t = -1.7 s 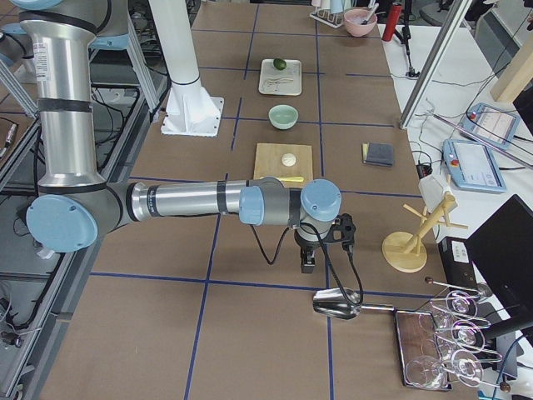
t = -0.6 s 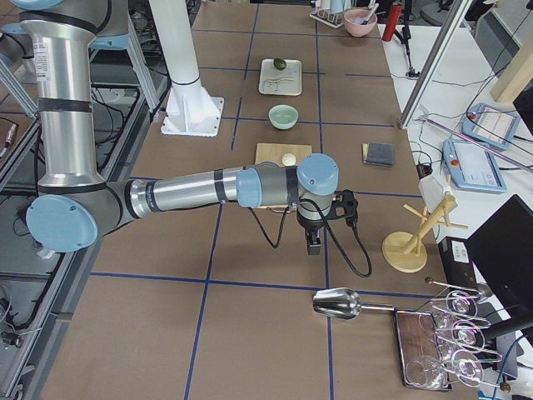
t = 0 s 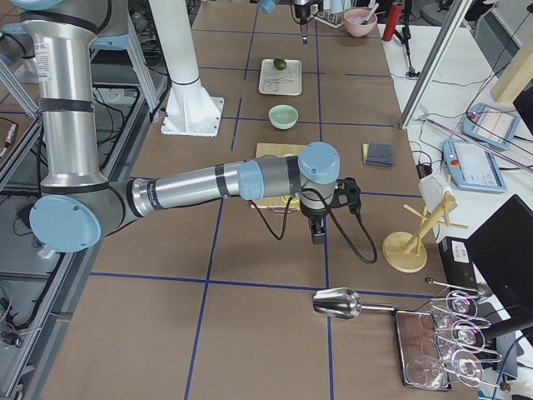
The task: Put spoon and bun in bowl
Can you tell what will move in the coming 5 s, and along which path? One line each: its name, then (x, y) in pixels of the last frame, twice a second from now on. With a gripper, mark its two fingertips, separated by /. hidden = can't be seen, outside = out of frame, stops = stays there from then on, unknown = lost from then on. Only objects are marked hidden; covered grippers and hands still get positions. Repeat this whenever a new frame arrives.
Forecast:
white spoon: (279, 81) (279, 81) (279, 81) (279, 81) (279, 81) (281, 81) (287, 80) (291, 79) hidden hidden hidden
robot's left gripper: (302, 39)/(302, 46) (293, 65)/(295, 72) (288, 73)/(290, 81) (283, 77)/(285, 84) (282, 79)/(283, 83) (282, 79)/(282, 81) (284, 73)/(284, 75) (297, 81)/(298, 82) (300, 95)/(301, 96) (295, 107)/(296, 108) (295, 105)/(299, 107)
robot's right gripper: (311, 209)/(316, 238) (311, 197)/(315, 225) (312, 184)/(314, 212) (313, 180)/(315, 206) (313, 178)/(315, 205) (313, 178)/(315, 204) (314, 168)/(316, 194) (319, 144)/(319, 167) (318, 134)/(318, 155) (313, 131)/(311, 151) (305, 133)/(303, 151)

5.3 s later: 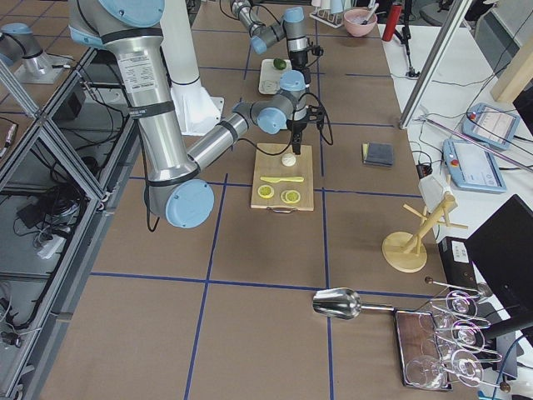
round white bun: (288, 159) (288, 159) (288, 159) (288, 159) (288, 159) (288, 158) (291, 151) (296, 117) (292, 115) (286, 117) (280, 120)
robot's left gripper: (298, 90)/(305, 93) (308, 55)/(314, 60) (317, 33)/(323, 40) (318, 30)/(323, 36) (318, 30)/(323, 36) (318, 30)/(323, 37) (319, 26)/(323, 34) (321, 12)/(320, 23) (321, 0)/(318, 11) outside/(318, 6) outside/(315, 7)
robot's right gripper: (299, 136)/(298, 154) (294, 145)/(292, 161) (284, 148)/(283, 163) (286, 149)/(285, 164) (291, 152)/(290, 166) (290, 157)/(290, 163) (293, 149)/(293, 151) (299, 114)/(299, 116) (291, 104)/(291, 106) (290, 98)/(289, 108) (291, 90)/(289, 106)

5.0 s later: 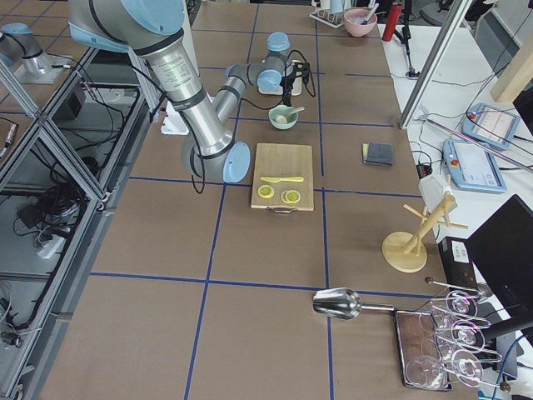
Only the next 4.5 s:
robot's left gripper: outside/(315, 7) outside/(311, 5) outside/(301, 2) outside outside outside outside stops
robot's right gripper: (291, 90)/(289, 106) (303, 97)/(302, 113) (316, 116)/(319, 134) (320, 162)/(326, 183) (303, 214)/(310, 241) (295, 236)/(302, 264) (291, 248)/(295, 278) (290, 254)/(292, 285) (289, 255)/(290, 286) (291, 252)/(293, 283)

